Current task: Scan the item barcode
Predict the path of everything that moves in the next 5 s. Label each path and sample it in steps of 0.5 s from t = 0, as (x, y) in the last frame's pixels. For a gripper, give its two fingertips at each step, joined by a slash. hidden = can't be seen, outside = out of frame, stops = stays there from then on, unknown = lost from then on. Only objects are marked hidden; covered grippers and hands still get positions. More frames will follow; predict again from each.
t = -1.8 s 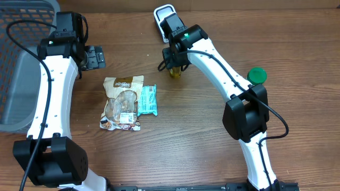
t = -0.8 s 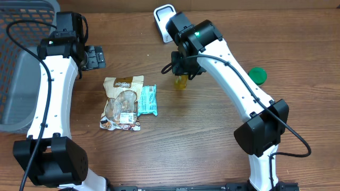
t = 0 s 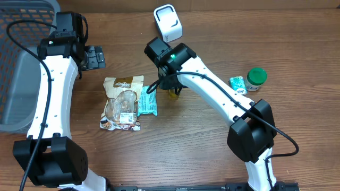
robot's right gripper: (171, 84)/(181, 83) (167, 86)/(186, 83) (164, 82)/(185, 80) (170, 82)/(180, 81) (165, 85)/(186, 79) (164, 61)/(189, 58) (184, 52)/(209, 52) stops

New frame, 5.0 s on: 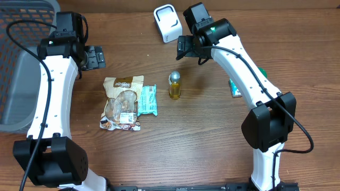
robot's right gripper: (184, 52)/(209, 52) (183, 52)/(209, 52) (183, 52)/(209, 52) (182, 55)/(208, 55) (179, 58)/(205, 60) (166, 63)/(191, 64) (163, 73)/(188, 75) (167, 76)/(187, 77) (167, 82)/(185, 81) (169, 83)/(185, 82) (170, 83)/(184, 83)

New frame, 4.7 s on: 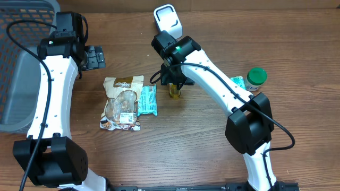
bottle of yellow liquid: (175, 85) (175, 85) (175, 85) (176, 84) (177, 84) (175, 87) (173, 88) (180, 92) (186, 105) (190, 126) (187, 119)
robot's right gripper: (169, 83)/(185, 82) (171, 83)/(183, 83) (173, 84)/(181, 83) (174, 83)/(182, 83) (177, 75)/(184, 77) (179, 80)/(184, 81) (179, 80)/(182, 81) (182, 81)/(186, 82) (199, 94)/(203, 91) (196, 122)/(199, 121) (194, 116)/(198, 114)

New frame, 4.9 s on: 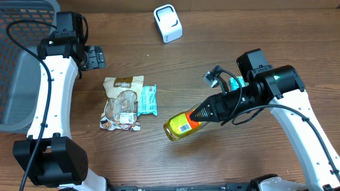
bottle of yellow liquid: (187, 123) (189, 101) (192, 79) (193, 66) hidden hidden (169, 7) (169, 8) hidden hidden (227, 80)
robot's right gripper: (194, 118)/(197, 116) (195, 105)/(201, 103) (193, 96)/(201, 95) (194, 49)/(202, 45) (175, 30)/(182, 24) (163, 15)/(168, 8) (165, 16)/(169, 10) (166, 15)/(170, 9) (170, 18)/(174, 13) (205, 38)/(213, 36) (228, 74)/(236, 74)

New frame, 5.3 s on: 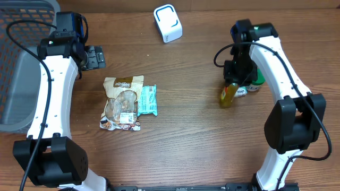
bottle of yellow liquid: (229, 94) (229, 93) (229, 92) (227, 92) (225, 91) (223, 91) (225, 92) (225, 94) (226, 96) (225, 96) (229, 95)
robot's right gripper: (228, 86)/(236, 86) (222, 89)/(247, 90) (223, 89)/(246, 90) (223, 81)/(247, 84) (215, 81)/(234, 87) (219, 85)/(237, 92) (220, 89)/(230, 93) (223, 92)/(233, 93) (222, 96)/(233, 96) (219, 94)/(237, 96) (229, 92)/(237, 93)

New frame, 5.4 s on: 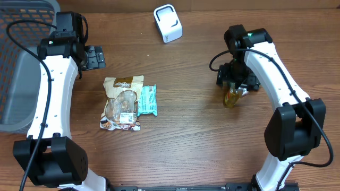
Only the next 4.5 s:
robot's right gripper: (223, 86)/(247, 89) (210, 63)/(235, 68) (170, 79)/(193, 80) (160, 86)/(183, 85) stops

